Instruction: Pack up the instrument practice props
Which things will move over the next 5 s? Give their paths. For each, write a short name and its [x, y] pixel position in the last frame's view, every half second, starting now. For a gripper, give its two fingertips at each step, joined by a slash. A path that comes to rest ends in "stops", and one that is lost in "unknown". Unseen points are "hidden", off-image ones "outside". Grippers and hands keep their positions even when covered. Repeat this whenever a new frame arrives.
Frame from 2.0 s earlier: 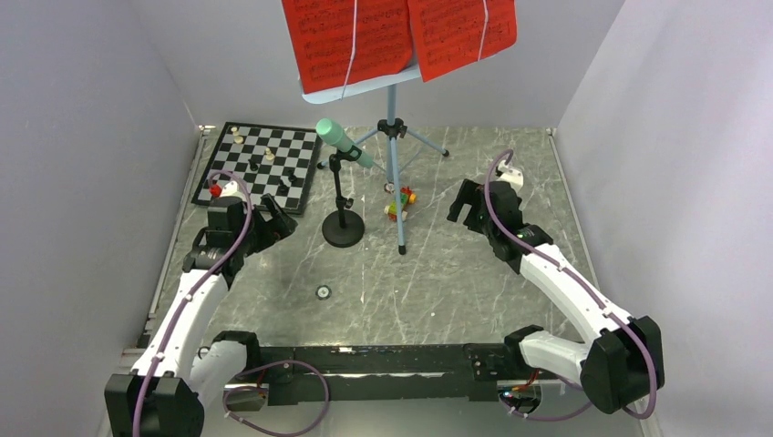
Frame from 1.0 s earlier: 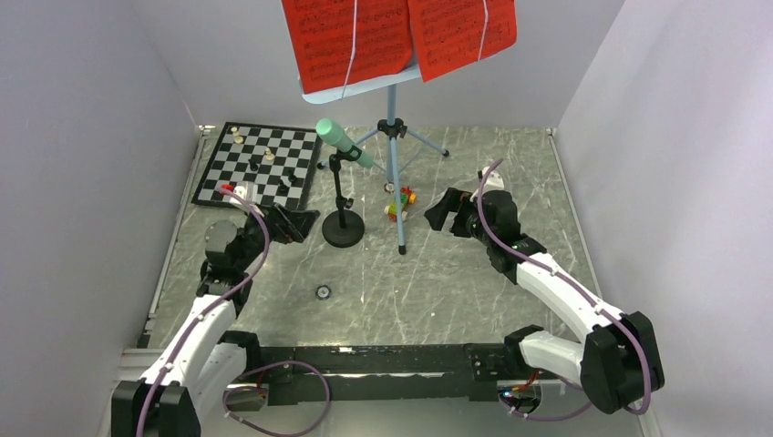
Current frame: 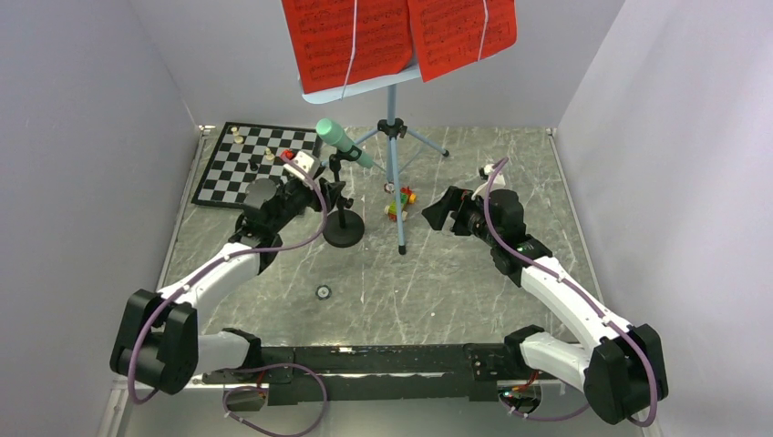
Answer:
mint green microphone: [343, 141] [342, 140] [336, 146] [345, 166] [365, 195] [371, 200] [363, 194] [364, 194] [365, 194] [356, 193] [350, 194]
black microphone stand: [343, 211] [342, 211] [339, 216] [350, 232] [363, 258] [364, 263] [361, 258] stops
robot's left gripper: [325, 168]/[345, 182] [336, 171]/[343, 176] [337, 178]/[339, 180] [354, 202]/[356, 204] [373, 237]/[374, 239] [358, 224]/[361, 226] [339, 211]/[364, 225] [346, 201]/[371, 218] [362, 206]/[369, 212] [351, 206]/[359, 211] [350, 207]/[358, 212]
robot's right gripper: [424, 210]/[452, 213] [425, 213]/[453, 216] [425, 213]/[452, 216] [421, 215]/[447, 216] [405, 224]/[429, 221] [409, 233]/[432, 230] [398, 246]/[417, 240] [394, 248]/[414, 242] [389, 248]/[408, 242] [372, 248]/[388, 243] [359, 244]/[371, 241]

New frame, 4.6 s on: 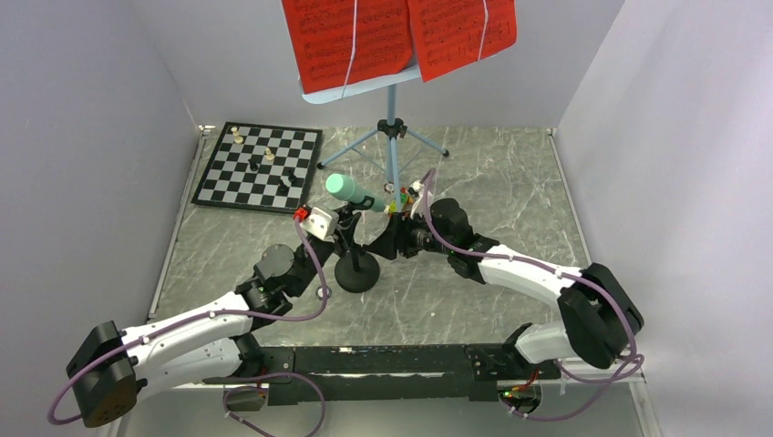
robot's right gripper: [368, 247]/[384, 243] [358, 244]/[368, 241] [358, 249]/[366, 246] [358, 248]/[360, 247] [363, 249]/[366, 246] [365, 251]/[368, 247] [365, 252]/[367, 249] [364, 263]/[380, 240] [394, 224]/[421, 211] [375, 237]/[388, 241] [367, 239]/[371, 249]

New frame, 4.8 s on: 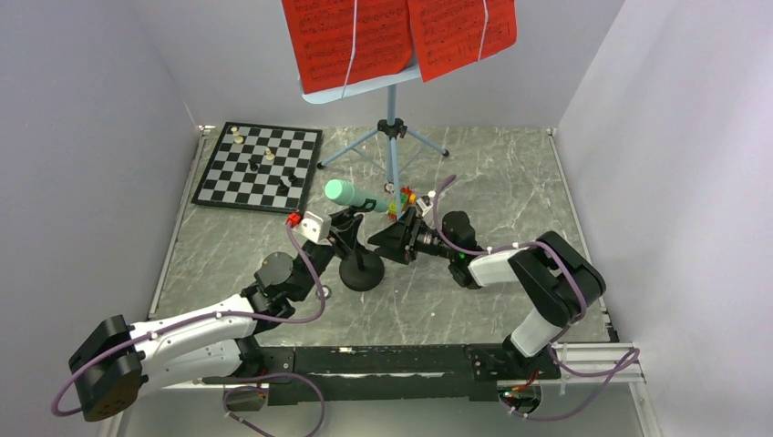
mint green microphone: [353, 197] [354, 197] [352, 196] [350, 194] [355, 195] [358, 201] [359, 204] [361, 208] [360, 220] [357, 228] [361, 229]
black microphone stand: [361, 256] [361, 256] [360, 256] [358, 257] [358, 258] [359, 261] [360, 263] [361, 264] [362, 267] stops
robot's left gripper: [353, 209]/[362, 214] [353, 209]/[361, 213] [352, 209]/[360, 213] [350, 208]/[358, 212] [354, 210]/[363, 214] [357, 214]/[366, 218] [359, 218]/[367, 223] [359, 220]/[367, 224] [361, 234]/[369, 237] [355, 237]/[368, 244] [340, 234]/[371, 250]
robot's right gripper: [368, 239]/[374, 250] [362, 240]/[364, 249] [360, 243]/[362, 249] [359, 249]/[359, 250] [364, 249]/[365, 249] [363, 249]/[364, 249] [369, 258]/[387, 244] [390, 242]/[411, 230] [400, 241]/[421, 231] stops

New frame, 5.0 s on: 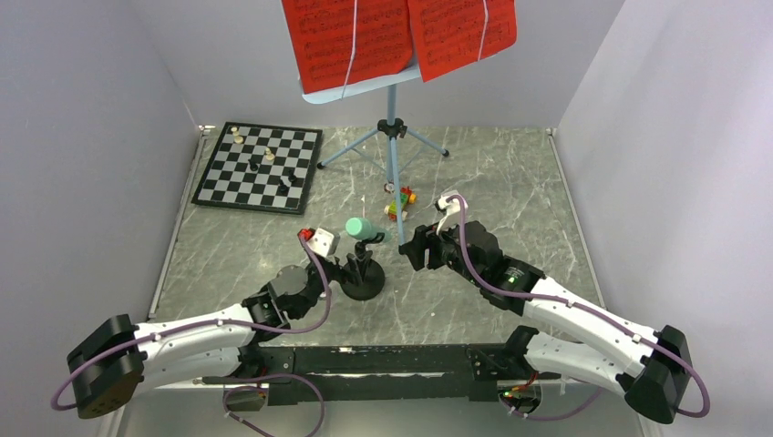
mint green microphone: [361, 229] [362, 228] [363, 228] [364, 228] [364, 227] [364, 225] [367, 217] [373, 213] [400, 197] [414, 191] [422, 189]
robot's left gripper: [339, 234]/[371, 250] [346, 243]/[366, 254] [341, 241]/[367, 257] [357, 239]/[368, 246] [361, 241]/[368, 246] [362, 240]/[369, 245] [363, 239]/[370, 244] [363, 240]/[370, 244] [365, 242]/[372, 246] [356, 239]/[375, 252] [338, 222]/[369, 240]
robot's right gripper: [403, 245]/[424, 236] [398, 246]/[419, 235] [387, 241]/[408, 227] [375, 248]/[402, 224] [365, 240]/[391, 213] [358, 232]/[384, 205] [361, 222]/[369, 213] [367, 222]/[377, 212] [386, 210]/[398, 201] [409, 196]/[422, 189] [410, 196]/[423, 190]

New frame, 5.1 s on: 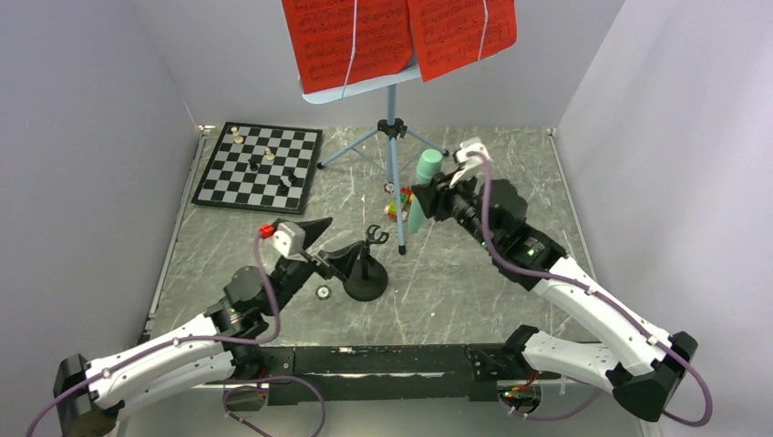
mint green microphone: [424, 188] [394, 215] [390, 220] [385, 226] [389, 222] [410, 211] [464, 184] [488, 192] [502, 170] [512, 188] [512, 188]
robot's left gripper: [333, 219]/[364, 240] [382, 233]/[395, 270] [383, 231]/[396, 267] [393, 235]/[402, 259] [399, 239]/[403, 252] [404, 236]/[408, 249] [339, 207]/[361, 239] [315, 224]/[343, 239] [321, 231]/[347, 245] [322, 241]/[348, 255] [326, 244]/[352, 259]
robot's right gripper: [413, 187]/[425, 181] [385, 211]/[391, 204] [381, 216]/[384, 209] [376, 220]/[377, 212] [379, 228]/[384, 208] [381, 223]/[383, 215] [452, 179]/[462, 179] [477, 200]/[484, 207] [508, 161]/[518, 165] [506, 188]/[516, 191] [504, 187]/[521, 194]

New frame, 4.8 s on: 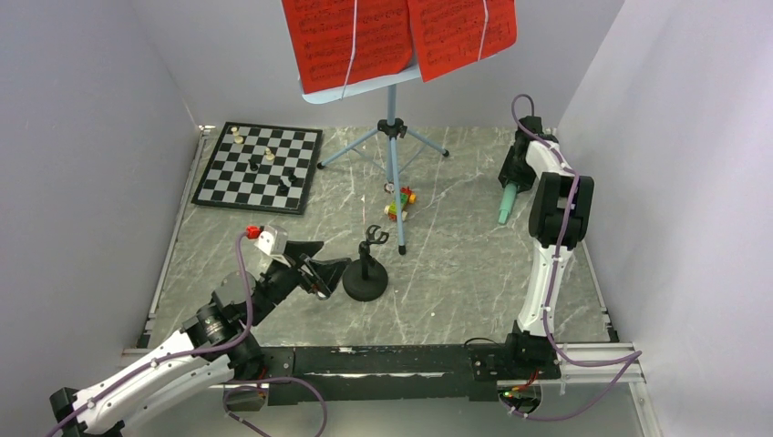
black microphone stand: [366, 270] [366, 270] [366, 270] [366, 270] [366, 270] [366, 270] [366, 270] [366, 270] [362, 268] [355, 264] [349, 260]
robot's left gripper: [324, 243]/[350, 257] [327, 244]/[352, 259] [329, 246]/[355, 260] [322, 239]/[350, 251] [321, 238]/[351, 251] [342, 238]/[368, 252] [349, 235]/[376, 252] [348, 263]/[369, 281] [357, 261]/[372, 274] [370, 255]/[377, 261] [359, 252]/[365, 256]
robot's right gripper: [504, 188]/[519, 193] [503, 186]/[523, 195] [497, 176]/[524, 191] [447, 149]/[482, 162] [416, 220]/[448, 220] [397, 278]/[424, 265] [395, 276]/[421, 264] [400, 270]/[428, 258] [408, 269]/[437, 256] [417, 270]/[447, 257] [417, 271]/[447, 258]

